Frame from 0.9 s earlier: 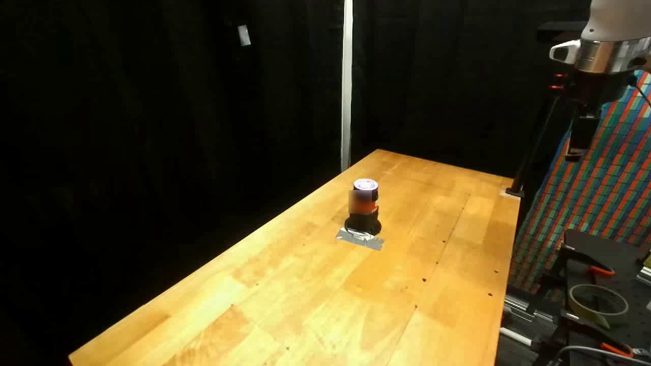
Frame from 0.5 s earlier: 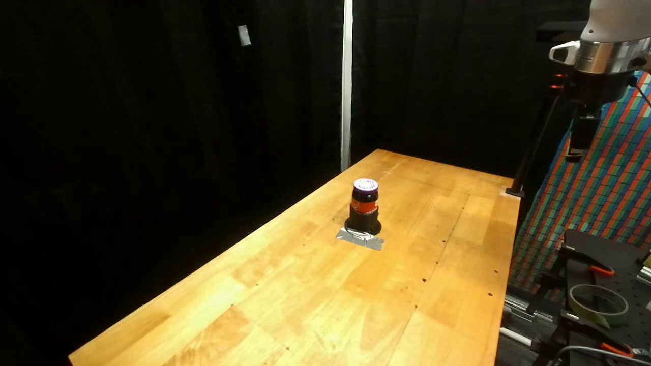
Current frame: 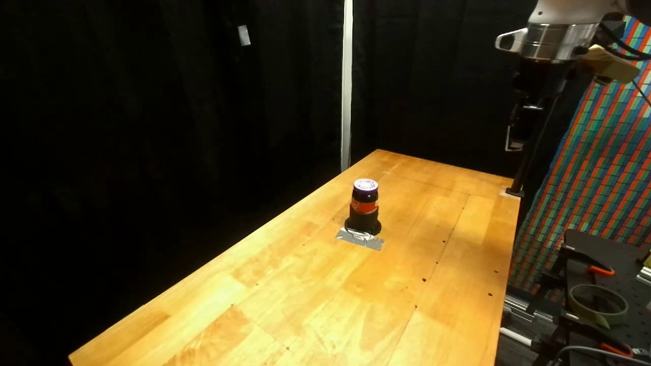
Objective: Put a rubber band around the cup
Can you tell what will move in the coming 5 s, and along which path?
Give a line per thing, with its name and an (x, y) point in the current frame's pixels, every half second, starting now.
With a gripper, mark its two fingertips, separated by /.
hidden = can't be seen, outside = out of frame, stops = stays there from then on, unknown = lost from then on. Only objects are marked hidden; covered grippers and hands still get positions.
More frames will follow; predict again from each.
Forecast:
tan rubber band: (515, 145) (424, 160) (370, 169) (353, 175) (356, 184) (360, 188) (363, 191) (367, 194) stops
gripper: (512, 137)/(511, 156) (421, 151)/(415, 167) (366, 163)/(356, 178) (356, 168)/(345, 182) (361, 179)/(349, 194) (365, 184)/(353, 198) (377, 187)/(366, 199) (392, 199)/(384, 211) (384, 209)/(381, 214) (385, 212)/(385, 213) (385, 204)/(385, 205)

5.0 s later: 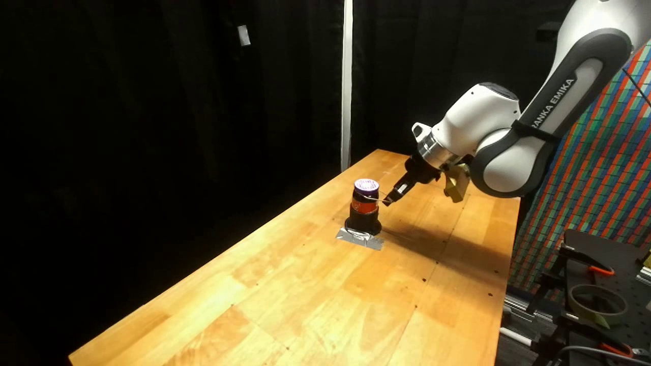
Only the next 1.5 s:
gripper: (385, 204)/(385, 205) (384, 197)/(383, 198) (385, 186)/(384, 187) (384, 181)/(383, 182)

